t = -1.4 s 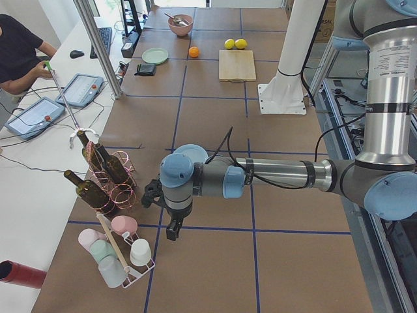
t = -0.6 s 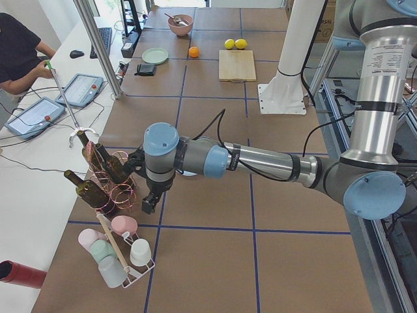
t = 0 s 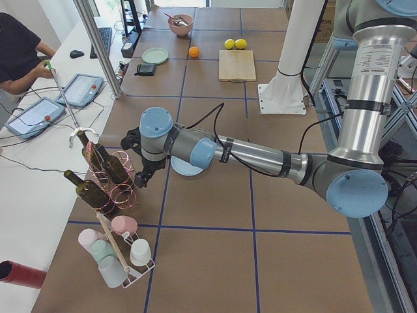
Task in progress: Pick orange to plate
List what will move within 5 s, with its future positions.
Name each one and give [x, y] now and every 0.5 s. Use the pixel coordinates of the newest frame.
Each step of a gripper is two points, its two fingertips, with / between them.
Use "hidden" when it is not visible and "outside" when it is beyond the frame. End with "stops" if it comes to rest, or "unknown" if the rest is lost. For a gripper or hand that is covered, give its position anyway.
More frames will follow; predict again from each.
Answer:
light blue plate: [190, 160] [190, 160] [190, 160] [190, 160] [190, 160] [190, 160] [190, 160] [190, 160] [186, 148] [174, 121] [164, 95]
robot's left gripper: [145, 185]/[162, 168] [163, 169]/[173, 152] [170, 177]/[177, 161] [176, 181]/[181, 166] [179, 180]/[183, 167] [181, 179]/[185, 167] [183, 179]/[187, 167] [184, 178]/[187, 170] [187, 171]/[187, 171] [183, 154]/[183, 153] [165, 108]/[165, 108]
robot's right gripper: outside outside outside outside outside outside outside outside outside outside [189, 3]/outside

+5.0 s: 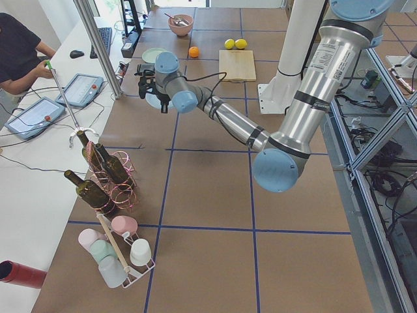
light blue plate: [163, 95] [172, 93] [182, 92] [190, 91] [191, 96] stops
robot's left gripper: [165, 111]/[165, 111] [181, 86]/[181, 86] [193, 94]/[193, 94] [192, 102]/[192, 101] [184, 104]/[183, 95] [174, 103]/[175, 89] [174, 102]/[175, 89] [174, 102]/[175, 88] [174, 102]/[175, 88] [173, 102]/[175, 89] [168, 104]/[171, 90]
robot's right gripper: [189, 2]/outside [186, 21]/[188, 15] [186, 30]/[188, 24] [186, 32]/[187, 26] [187, 39]/[189, 33] [189, 49]/[191, 43] [190, 53]/[192, 46] [191, 55]/[193, 48] [191, 56]/[193, 48] [190, 56]/[192, 50] [187, 54]/[188, 49]

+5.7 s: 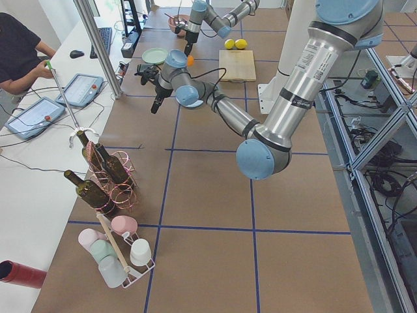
orange: [188, 61] hidden hidden hidden [183, 96] stops
robot's left gripper: [153, 113]/[160, 100] [144, 111]/[152, 98] [143, 115]/[152, 102] [145, 123]/[153, 109] [147, 130]/[154, 116] [139, 149]/[149, 135] [140, 167]/[151, 150] [139, 184]/[152, 166] [146, 197]/[157, 179] [149, 210]/[159, 189] [155, 218]/[164, 196]
robot's right gripper: [184, 63]/[186, 60] [183, 82]/[185, 77] [186, 93]/[188, 88] [183, 91]/[185, 85] [178, 72]/[182, 65] [181, 32]/[183, 24] [189, 12]/[188, 3] [194, 6]/[194, 1] [195, 10]/[195, 6] [196, 8]/[197, 4] [197, 6]/[198, 3]

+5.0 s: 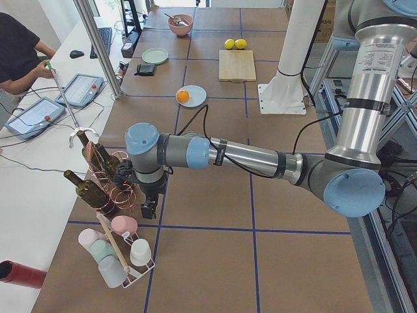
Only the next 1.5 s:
robot's left gripper: [154, 217]/[163, 195] [164, 231]/[171, 207] stops

